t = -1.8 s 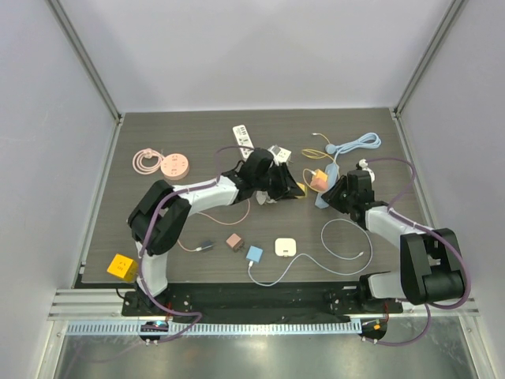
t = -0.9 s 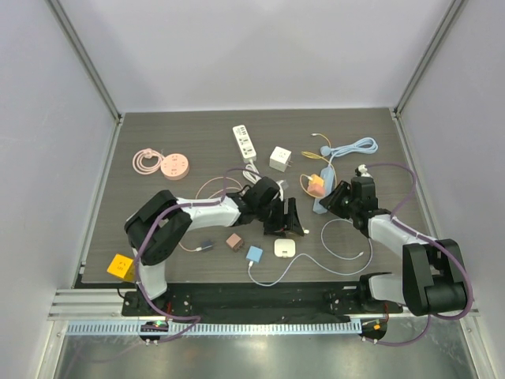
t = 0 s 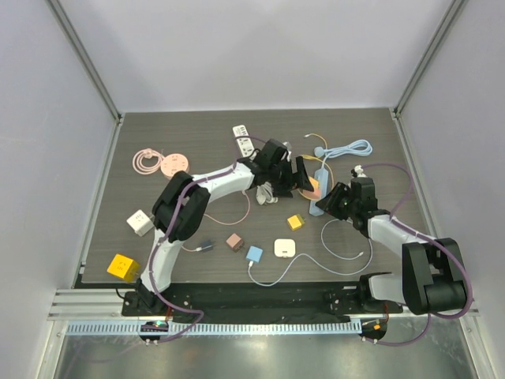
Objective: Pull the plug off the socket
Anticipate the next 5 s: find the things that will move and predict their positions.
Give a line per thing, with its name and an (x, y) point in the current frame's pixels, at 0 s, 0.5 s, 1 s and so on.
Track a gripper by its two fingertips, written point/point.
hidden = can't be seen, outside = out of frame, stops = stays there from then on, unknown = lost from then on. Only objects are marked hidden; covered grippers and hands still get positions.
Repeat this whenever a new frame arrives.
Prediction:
salmon pink plug: (312, 192) (312, 192) (312, 192) (313, 193) (311, 192) (304, 193) (300, 204) (305, 223) (315, 225) (321, 225) (320, 226)
orange charger plug with yellow cable: (312, 185) (312, 185) (312, 185) (314, 186) (320, 185) (324, 184) (325, 184) (323, 185) (322, 186) (321, 188) (319, 190)
light blue power strip: (319, 193) (319, 193) (319, 193) (321, 194) (328, 194) (332, 193) (333, 193) (331, 193) (330, 193) stops
robot's left gripper: (294, 197)/(313, 190) (305, 198)/(317, 194) (308, 196)/(318, 193) (312, 199)/(321, 196) (307, 200)/(315, 195) (303, 184)/(310, 179) (292, 204)/(301, 201) (300, 225)/(310, 224) (295, 233)/(314, 234) (295, 193)/(314, 190) (305, 183)/(323, 179)

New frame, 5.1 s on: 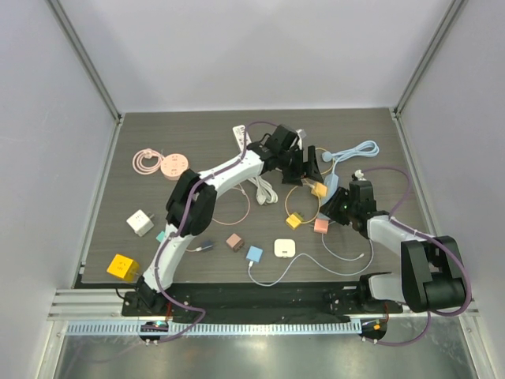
orange charger plug with yellow cable: (319, 190) (319, 190) (319, 190) (319, 190) (316, 179) (310, 170) (302, 173) (298, 188) (300, 215) (305, 245) (309, 255)
light blue power strip: (327, 197) (327, 197) (327, 197) (327, 197) (342, 194) (341, 185) (337, 166) (343, 152) (358, 155) (361, 160) (360, 164)
robot's left gripper: (304, 184)/(322, 181) (303, 193)/(319, 189) (315, 195)/(325, 192) (318, 193)/(324, 191) (314, 183)/(319, 181) (311, 172)/(316, 170) (297, 172)/(303, 172) (289, 191)/(295, 191) (297, 216)/(303, 217) (300, 246)/(306, 248) (305, 258)/(311, 260)
robot's right gripper: (320, 210)/(326, 214) (320, 210)/(326, 214) (320, 210)/(326, 214) (321, 210)/(327, 213) (333, 206)/(338, 211) (333, 200)/(338, 204) (333, 172)/(337, 177) (344, 150)/(349, 154) (360, 156)/(365, 161) (363, 162)/(367, 168) (363, 163)/(368, 170)

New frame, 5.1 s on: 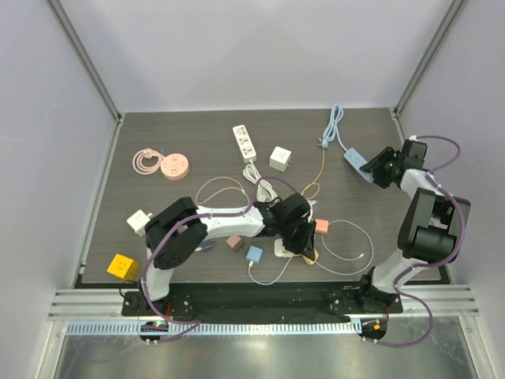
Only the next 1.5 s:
orange charger plug with yellow cable: (310, 256) (319, 246) stops
robot's left gripper: (308, 257)/(314, 259) (304, 250)/(323, 256) (288, 230)/(310, 239) (254, 209)/(278, 215)
robot's right gripper: (362, 169)/(370, 177) (364, 175)/(378, 190) (341, 167)/(360, 176) (313, 174)/(333, 179)

